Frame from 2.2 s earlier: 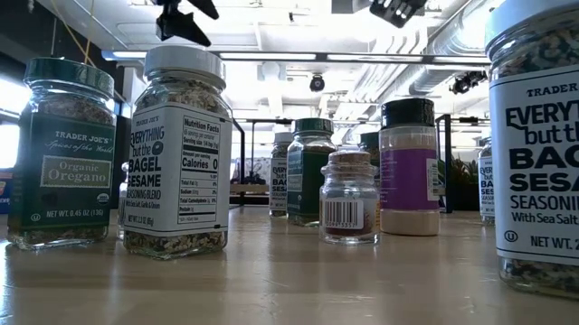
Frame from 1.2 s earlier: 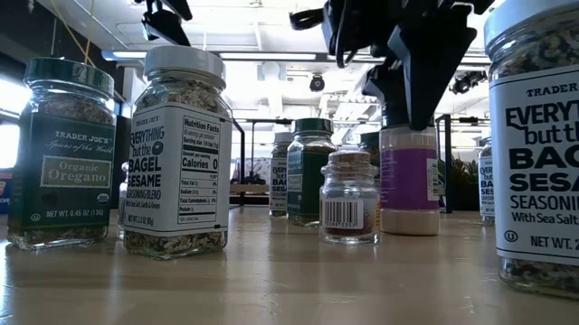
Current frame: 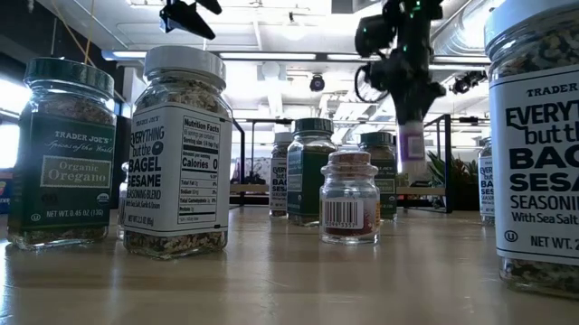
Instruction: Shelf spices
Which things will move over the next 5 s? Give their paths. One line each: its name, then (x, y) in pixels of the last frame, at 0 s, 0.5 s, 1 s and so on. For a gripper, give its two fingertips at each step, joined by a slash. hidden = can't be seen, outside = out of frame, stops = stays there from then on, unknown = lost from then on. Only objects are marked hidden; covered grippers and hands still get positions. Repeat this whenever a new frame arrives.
purple-label spice jar with black lid: (411, 144) (408, 157) stops
robot's right gripper: (401, 127)/(411, 131) (397, 140)/(410, 142) (398, 141)/(413, 142) (397, 141)/(413, 142) (398, 141)/(413, 142) (396, 140)/(415, 142) (398, 126)/(417, 128) (384, 74)/(393, 94) (421, 130)/(424, 132) (415, 134)/(418, 135) (396, 96)/(399, 98)

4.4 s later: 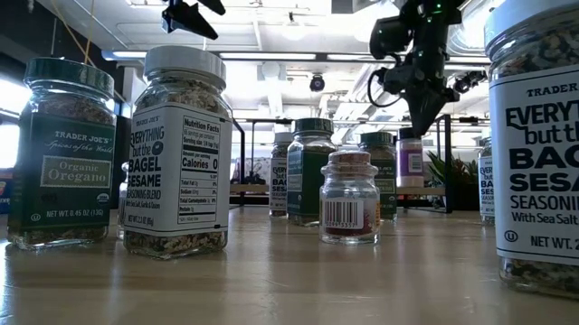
robot's left gripper: (218, 38)/(225, 16) (218, 38)/(225, 16) (225, 32)/(233, 8) (225, 33)/(234, 9) (225, 33)/(234, 9) (224, 36)/(234, 13) (225, 37)/(233, 17) (216, 44)/(222, 24) (215, 43)/(219, 22) (215, 43)/(220, 22) (218, 41)/(224, 19)
robot's right gripper: (416, 134)/(419, 135) (406, 108)/(410, 109) (359, 104)/(363, 107) (374, 136)/(377, 136) (375, 131)/(378, 131) (352, 57)/(355, 58) (372, 14)/(373, 17) (495, 33)/(508, 52) (490, 126)/(541, 132) (485, 152)/(530, 158) (481, 153)/(501, 158)

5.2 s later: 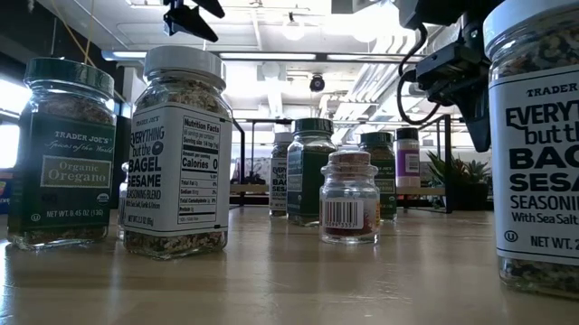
white-lidded bagel seasoning jar: hidden hidden hidden hidden (380, 58) (337, 123) (348, 163) stops
robot's right gripper: (481, 154)/(500, 158) (492, 145)/(506, 158) (521, 146)/(533, 158) (513, 131)/(522, 140) (370, 29)/(379, 45) (337, 117)/(339, 119) (347, 144)/(347, 145) (355, 145)/(352, 146) (364, 152)/(360, 153) (362, 153)/(359, 154) (359, 153)/(356, 154)

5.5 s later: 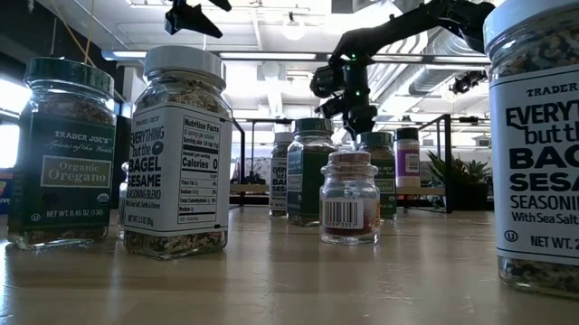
robot's right gripper: (361, 153)/(359, 153) (361, 149)/(360, 150) (360, 147)/(361, 148) (357, 139)/(358, 140) (354, 138)/(356, 141) (352, 136)/(353, 140) (354, 131)/(359, 132) (358, 147)/(358, 147) (354, 145)/(354, 146) (349, 130)/(349, 130) (362, 130)/(362, 130)

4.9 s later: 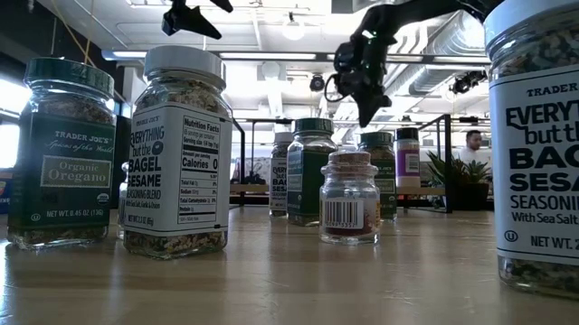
robot's right gripper: (361, 127)/(361, 127) (364, 141)/(364, 141) (364, 144)/(364, 144) (363, 140)/(363, 140) (358, 137)/(358, 137) (361, 143)/(361, 143) (359, 144)/(359, 144) (358, 142)/(358, 142) (352, 136)/(352, 136) stops

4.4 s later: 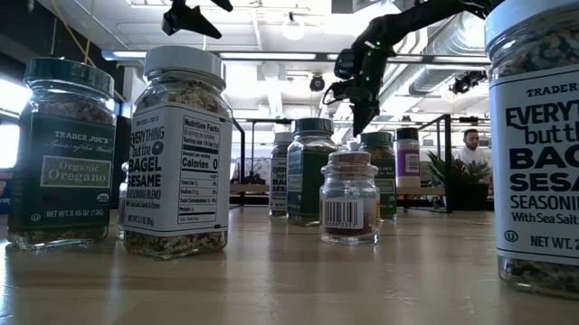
white-lidded bagel seasoning jar: (286, 175) (286, 175) (286, 175) (286, 175) (286, 175) (286, 175) (286, 175) (286, 175) (286, 175) (286, 175) (290, 164)
robot's left gripper: (222, 38)/(232, 13) (222, 38)/(232, 13) (222, 37)/(233, 12) (222, 36)/(232, 10) (222, 36)/(232, 9) (222, 36)/(232, 10) (221, 37)/(231, 11) (184, 33)/(192, 9) (167, 33)/(173, 9) stops
robot's right gripper: (354, 136)/(354, 136) (354, 137)/(354, 137) (354, 142)/(354, 142) (362, 143)/(362, 143) (360, 143)/(360, 143) (358, 138)/(358, 138) (349, 108)/(349, 108) (299, 52)/(299, 52) (282, 79)/(283, 100) (278, 130)/(288, 142) (279, 153)/(287, 159)

